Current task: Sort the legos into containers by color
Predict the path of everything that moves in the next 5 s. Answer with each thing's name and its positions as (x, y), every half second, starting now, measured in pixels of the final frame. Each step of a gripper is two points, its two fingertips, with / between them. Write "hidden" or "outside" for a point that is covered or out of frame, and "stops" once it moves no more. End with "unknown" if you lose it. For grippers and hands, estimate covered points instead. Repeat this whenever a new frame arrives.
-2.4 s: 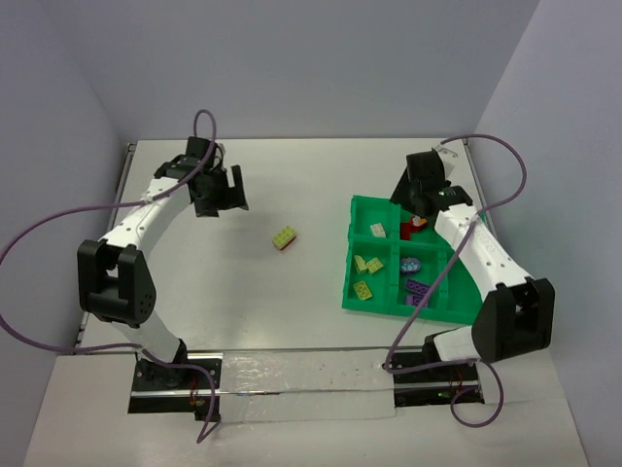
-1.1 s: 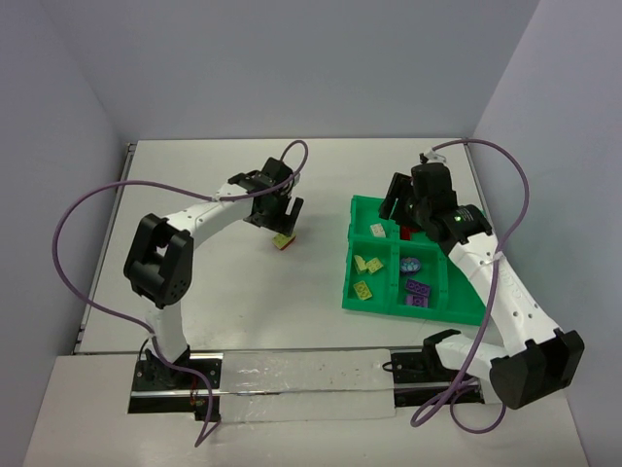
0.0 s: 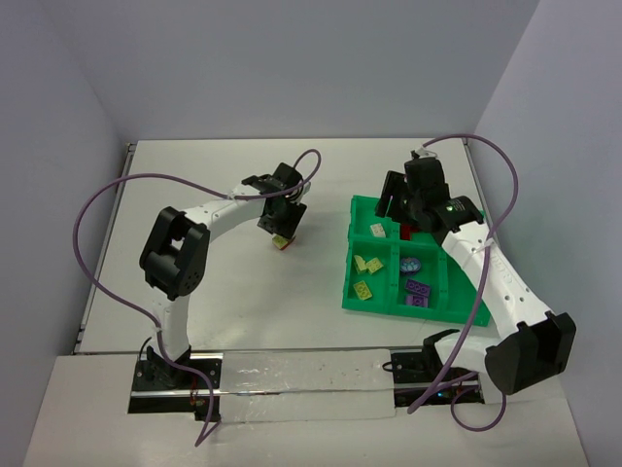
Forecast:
lime square lego brick: (288, 233) (289, 233) (276, 202) (290, 185) (290, 185) (290, 184) (289, 187) (288, 194) (288, 198) (286, 196) (281, 193)
small lime lego brick: (280, 240) (283, 241) (272, 214) (287, 199) (287, 200) (287, 200) (286, 202) (286, 207) (286, 211) (300, 209) (319, 207)
red curved lego piece: (286, 241) (288, 241) (281, 210) (298, 194) (299, 194) (298, 193) (297, 195) (296, 201) (296, 205) (310, 203) (329, 201)
robot's left gripper: (274, 233)/(289, 240) (282, 235)/(289, 238) (269, 209)/(275, 209) (285, 194)/(288, 192) (286, 194)/(289, 193) (285, 194)/(288, 192) (282, 195)/(290, 191) (284, 196)/(291, 192) (289, 191)/(291, 189) (283, 193)/(285, 190) (280, 190)/(284, 187)
robot's right gripper: (377, 208)/(400, 213) (379, 206)/(402, 212) (368, 208)/(389, 212) (320, 209)/(332, 207) (305, 193)/(312, 196) (296, 192)/(298, 194) (295, 195)/(296, 198) (295, 200)/(296, 203) (295, 201)/(296, 203) (305, 205)/(307, 207) (327, 201)/(332, 203)

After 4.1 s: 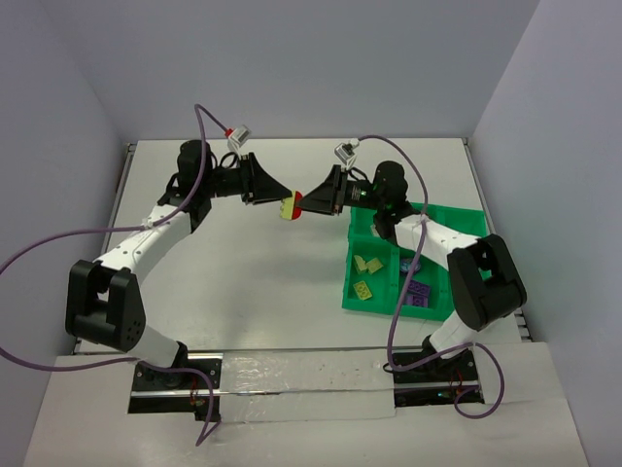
lime square lego brick: (289, 198) (285, 195) (287, 198) (332, 235) (358, 258) (366, 273) stops
small lime lego brick: (287, 211) (305, 209) (332, 205) (398, 196) (413, 191) (406, 193) (372, 204) (340, 215) (327, 220) stops
red curved lego piece: (296, 205) (315, 203) (341, 199) (407, 192) (422, 189) (416, 191) (381, 200) (349, 209) (337, 215) (336, 213) (346, 208)
robot's left gripper: (288, 194)/(291, 192) (282, 192)/(284, 188) (283, 191)/(287, 188) (329, 231)/(336, 230) (354, 251)/(363, 253) (351, 237)/(373, 242) (310, 212)/(319, 212) (323, 217)/(329, 217) (334, 216)/(336, 216) stops
robot's right gripper: (296, 203)/(297, 205) (307, 207)/(308, 210) (341, 195)/(347, 196) (407, 190)/(418, 194) (423, 187)/(435, 192) (418, 189)/(429, 193) (369, 206)/(376, 206) (348, 207)/(353, 205) (336, 213)/(340, 212) (336, 210)/(339, 208) (338, 208)/(342, 207)

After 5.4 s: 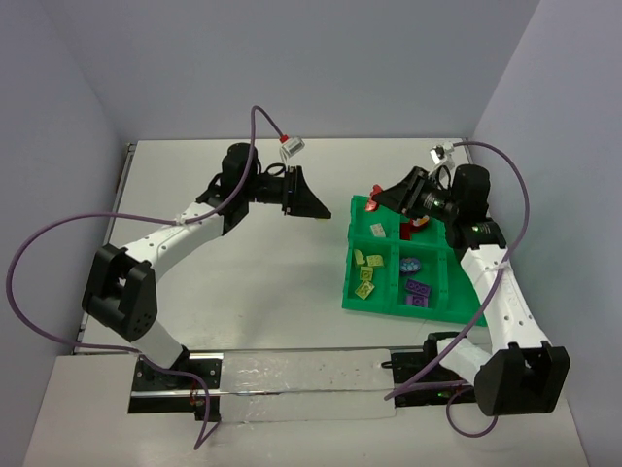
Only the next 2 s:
small lime lego brick: (321, 214) (353, 242) (369, 275) (372, 286) (372, 286)
red curved lego piece: (373, 197) (421, 203) (434, 205) (442, 209) (428, 213)
robot's left gripper: (329, 214)/(331, 214) (365, 244)/(370, 243) (364, 257)/(382, 257) (331, 222)/(358, 227) (281, 214)/(310, 213)
robot's right gripper: (374, 196)/(381, 199) (428, 202)/(437, 208) (435, 204)/(444, 210) (444, 207)/(454, 214) (432, 202)/(440, 209)

